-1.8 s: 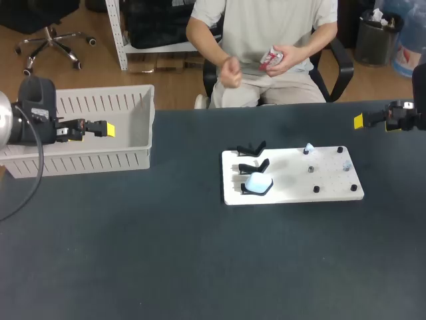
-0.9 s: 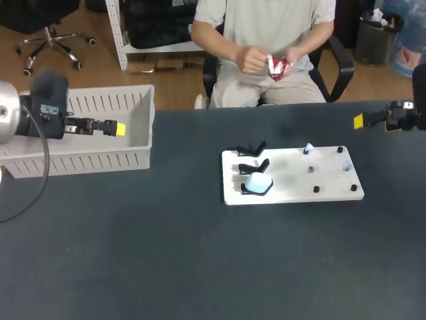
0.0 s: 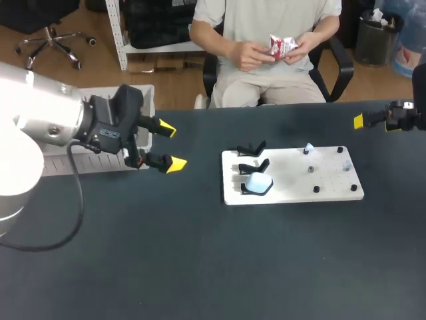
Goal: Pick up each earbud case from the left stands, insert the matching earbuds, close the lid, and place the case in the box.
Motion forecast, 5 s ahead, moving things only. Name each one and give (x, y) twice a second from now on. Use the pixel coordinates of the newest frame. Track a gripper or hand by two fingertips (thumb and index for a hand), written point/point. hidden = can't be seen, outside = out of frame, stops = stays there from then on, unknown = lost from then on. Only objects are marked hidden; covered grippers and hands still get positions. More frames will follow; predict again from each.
light blue earbud case: (259, 183) (259, 183) (259, 183) (259, 183) (259, 183) (259, 183) (259, 183) (259, 182) (258, 179) (253, 164) (250, 157)
hand on the left: (269, 49)/(274, 59) (269, 37)/(270, 46) (269, 24)/(266, 34) (269, 12)/(262, 21) (249, 60)/(246, 66) (233, 87)/(235, 92) (220, 75)/(216, 80) (201, 64)/(195, 71) (198, 64)/(193, 70) (219, 68)/(218, 76) (237, 80)/(237, 85)
hand on the right: (291, 45)/(284, 55) (292, 34)/(283, 42) (294, 23)/(283, 28) (295, 11)/(282, 15) (291, 56)/(280, 64) (294, 82)/(287, 95) (310, 64)/(304, 76) (310, 59)/(303, 71) (324, 70)/(310, 85) (362, 76)/(343, 96) (367, 61)/(343, 81)
robot's left gripper: (173, 133)/(182, 162) (204, 147)/(206, 177) (229, 156)/(231, 186) (241, 168)/(241, 193) (247, 174)/(246, 192) (253, 175)/(252, 189) (256, 175)/(256, 189) (258, 177)/(257, 189) (259, 181)/(259, 188) (254, 164)/(254, 171) (253, 157)/(253, 165)

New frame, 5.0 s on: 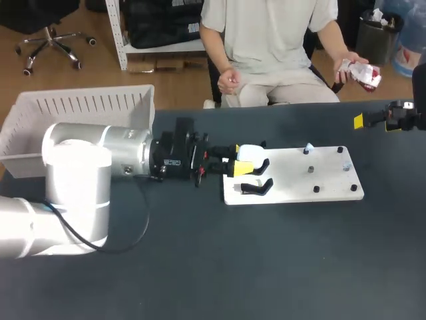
light blue earbud case: (250, 157) (248, 159) (248, 161) stops
hand on the left: (237, 80)/(237, 85) (228, 40)/(229, 46) outside outside outside (204, 60)/(199, 65) (205, 61)/(200, 66) (207, 65)/(204, 71) (226, 80)/(226, 86) (254, 85)/(257, 90) (282, 91)/(287, 94)
hand on the right: (367, 61)/(343, 81) (351, 53)/(328, 72) (342, 42)/(319, 60) (336, 44)/(314, 62) (320, 52)/(305, 67) (298, 62)/(291, 74) (304, 59)/(294, 71) (315, 53)/(300, 66) (339, 41)/(318, 59) (348, 28)/(334, 48) (357, 15)/(350, 36)
robot's left gripper: (253, 157)/(253, 165) (249, 159)/(249, 167) (250, 160)/(251, 168) (251, 164)/(252, 173) stops
robot's right gripper: (358, 125)/(387, 127) (358, 125)/(387, 127) (356, 123)/(385, 125) (336, 142)/(364, 135) (304, 164)/(331, 152) (277, 172)/(304, 160) (264, 173)/(290, 162) (258, 173)/(284, 162) (256, 172)/(281, 162) (256, 167)/(282, 157) (279, 140)/(305, 130)

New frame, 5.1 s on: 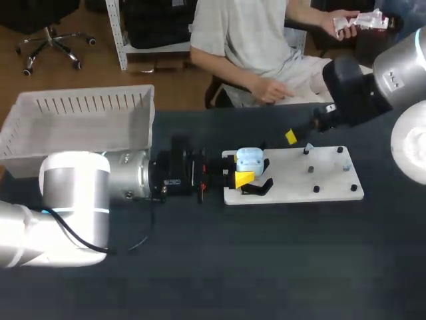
light blue earbud: (347, 165) (347, 165) (347, 165) (347, 165) (347, 165) (347, 165) (347, 163) (324, 151) (302, 143) (282, 142) (262, 141)
hand on the left: (288, 92)/(294, 95) (246, 85)/(249, 93) (202, 59)/(199, 64) (205, 34)/(199, 37) (210, 30)/(204, 31) (203, 45)/(198, 47) (209, 68)/(206, 73) (226, 78)/(224, 83) (234, 83)/(234, 89) (232, 82)/(230, 89) (229, 82)/(227, 89)
hand on the right: (359, 13)/(353, 34) (353, 33)/(341, 53) (304, 57)/(296, 68) (256, 54)/(246, 65) (245, 48)/(236, 59) (280, 53)/(269, 64) (313, 57)/(305, 65) outside outside outside outside
robot's right gripper: (290, 140)/(317, 130) (320, 153)/(350, 137) (336, 165)/(370, 150) (342, 170)/(360, 162) (345, 168)/(357, 162) (346, 168)/(354, 165) (346, 166)/(352, 163) (334, 152)/(341, 149) (286, 138)/(294, 135) (258, 147)/(266, 144) (256, 146)/(264, 144)

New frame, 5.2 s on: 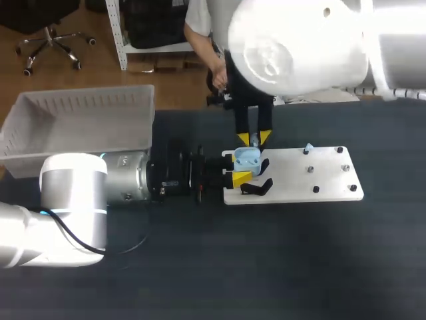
light blue earbud: (254, 141) (260, 148) (257, 153) (255, 153) (247, 154) (247, 155) (248, 155) (250, 156) (252, 157) stops
hand on the left: (228, 81)/(226, 89) (234, 82)/(233, 88) (232, 83)/(231, 88) (230, 83)/(228, 88) (223, 84)/(220, 90) (222, 82)/(220, 88) (222, 81)/(220, 87) outside outside outside (222, 55)/(219, 61)
robot's right gripper: (252, 143)/(261, 141) (261, 152)/(270, 153) (256, 153)/(265, 154) (257, 154)/(265, 156) (247, 154)/(255, 156) (247, 155)/(254, 157) (249, 155)/(256, 157) (251, 157)/(258, 159) (250, 160)/(258, 161) (240, 153)/(259, 158) (266, 127)/(299, 133)

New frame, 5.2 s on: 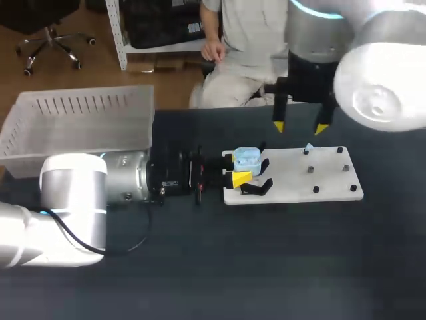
light blue earbud: (309, 147) (309, 147) (309, 147) (309, 147) (309, 147) (309, 147) (309, 148) (309, 149) (311, 136) (305, 126) (287, 125)
hand on the left: (222, 55)/(219, 61) (217, 50)/(213, 55) (214, 47)/(211, 52) stops
hand on the right: outside (296, 52)/(290, 65) (283, 57)/(274, 69) (280, 59)/(271, 71) (280, 59)/(271, 71) (280, 59)/(271, 71) (281, 59)/(273, 71) (282, 59)/(273, 71) (282, 59)/(273, 71) (280, 57)/(272, 69) outside
robot's right gripper: (286, 129)/(317, 131) (305, 137)/(332, 136) (305, 148)/(326, 148) (306, 149)/(322, 149) (307, 150)/(320, 151) (306, 150)/(317, 151) (308, 151)/(314, 151) (308, 151)/(314, 151) (310, 141)/(316, 142) (305, 121)/(311, 120) (285, 127)/(291, 125)

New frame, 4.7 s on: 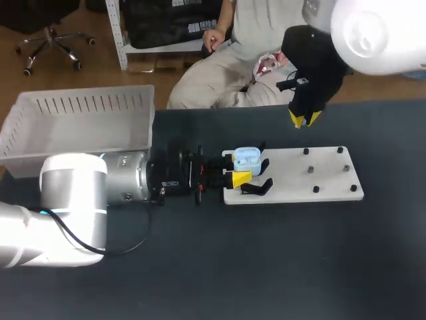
light blue earbud: (301, 123) (278, 127) (267, 135) (256, 143) (245, 151) (240, 157) (242, 157) (243, 159) stops
hand on the left: (214, 47)/(211, 51) (214, 47)/(211, 51) (194, 55)/(193, 62) (174, 64)/(174, 72) (153, 72)/(156, 82) (165, 55)/(170, 63) (163, 42)/(169, 45) (160, 42)/(166, 47) (162, 49)/(168, 53) (163, 56)/(170, 60) (165, 63)/(171, 67)
hand on the right: (279, 57)/(272, 68) outside outside outside (194, 70)/(188, 80) (192, 53)/(186, 59) (185, 29)/(177, 38) (181, 31)/(174, 40) (184, 42)/(178, 50) (187, 53)/(182, 60) (190, 64)/(185, 69)
robot's right gripper: (301, 124)/(307, 122) (279, 128)/(285, 126) (274, 128)/(280, 125) (251, 141)/(257, 138) (244, 151)/(250, 148) (238, 159)/(244, 155) (240, 157)/(245, 153) (241, 159)/(247, 155) stops

